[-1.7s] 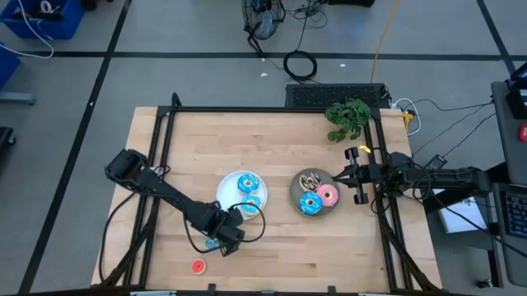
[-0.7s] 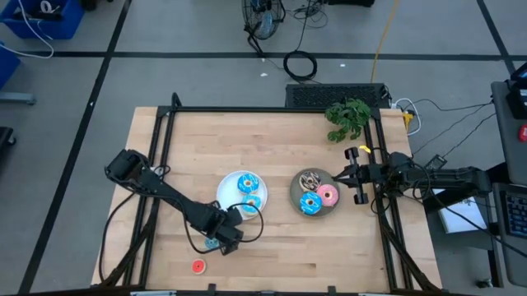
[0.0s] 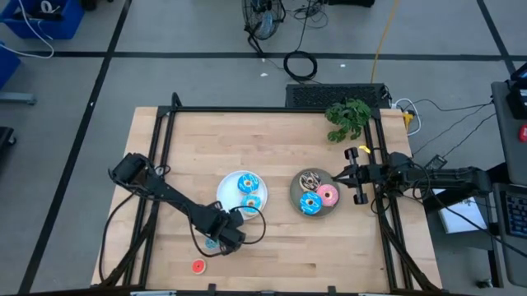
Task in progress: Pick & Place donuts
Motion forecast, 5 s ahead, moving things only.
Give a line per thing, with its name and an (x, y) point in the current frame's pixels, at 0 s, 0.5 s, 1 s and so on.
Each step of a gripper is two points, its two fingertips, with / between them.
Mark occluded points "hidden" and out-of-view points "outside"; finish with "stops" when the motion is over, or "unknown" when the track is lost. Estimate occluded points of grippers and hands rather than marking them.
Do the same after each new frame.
robot's left gripper: (226, 223)/(230, 236) (227, 231)/(227, 232) (227, 224)/(227, 225) (226, 188)/(226, 188) (229, 182)/(229, 183) (232, 186)/(232, 186) (233, 183)/(233, 184) (231, 180)/(233, 187) (230, 177)/(232, 186) (219, 197)/(219, 204) (199, 200)/(199, 201)

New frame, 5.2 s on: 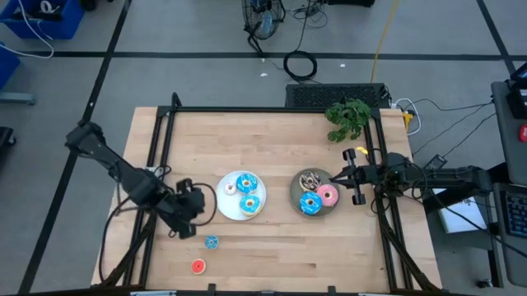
small blue donut: (212, 242) (212, 242) (212, 242) hidden hidden hidden (216, 195) (234, 195) stops
robot's left gripper: (205, 211)/(205, 211) (212, 229)/(213, 239) (209, 230)/(210, 241) (210, 233)/(212, 243) (211, 239)/(211, 240) (206, 206)/(206, 206) (222, 191)/(222, 191) (230, 196)/(230, 197) (228, 197)/(229, 198) (228, 197)/(229, 199) (228, 191)/(229, 199)

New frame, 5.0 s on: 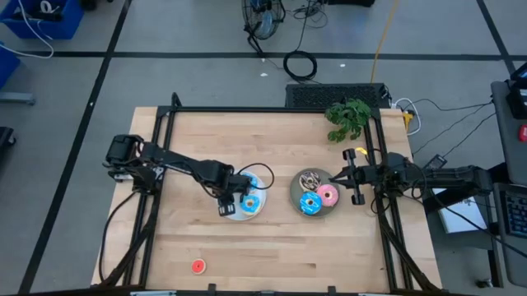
robot's left gripper: (228, 191)/(229, 199) (224, 190)/(225, 203) (226, 182)/(227, 198) (226, 182)/(227, 194) (225, 194)/(225, 196) (226, 183)/(227, 199) (225, 181)/(228, 200) (219, 185)/(220, 198) (229, 211)/(229, 212) (234, 205)/(234, 206) (228, 199)/(228, 200)

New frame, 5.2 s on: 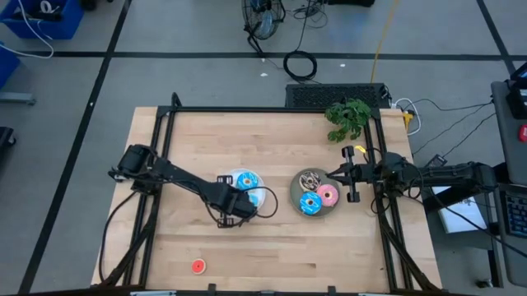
small red donut: (198, 266) (198, 266) (198, 266) (198, 266) (198, 266) (198, 266) (198, 266) (199, 265) (202, 263) (206, 256) (205, 238)
robot's left gripper: (227, 200)/(227, 201) (230, 208)/(230, 209) (235, 208)/(235, 208) (227, 220)/(227, 222) (207, 251)/(208, 255) (198, 253)/(201, 267) (194, 254)/(197, 269) (194, 253)/(197, 267) (201, 253)/(204, 265) (203, 258)/(203, 259) (198, 235)/(198, 235)

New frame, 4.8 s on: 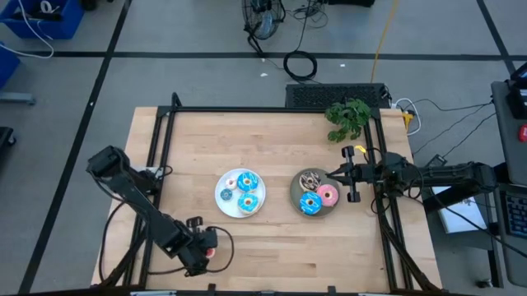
small red donut: (208, 252) (201, 218) hidden (235, 202) (233, 206) hidden (230, 208) stops
robot's left gripper: (207, 248)/(207, 249) (200, 216)/(200, 217) (219, 192)/(219, 192) (230, 200)/(230, 200) (229, 200)/(229, 207) (232, 194)/(230, 205) (219, 178)/(219, 179) (198, 153)/(198, 153) (206, 156)/(206, 156) (210, 162)/(210, 162) (208, 167)/(208, 167)

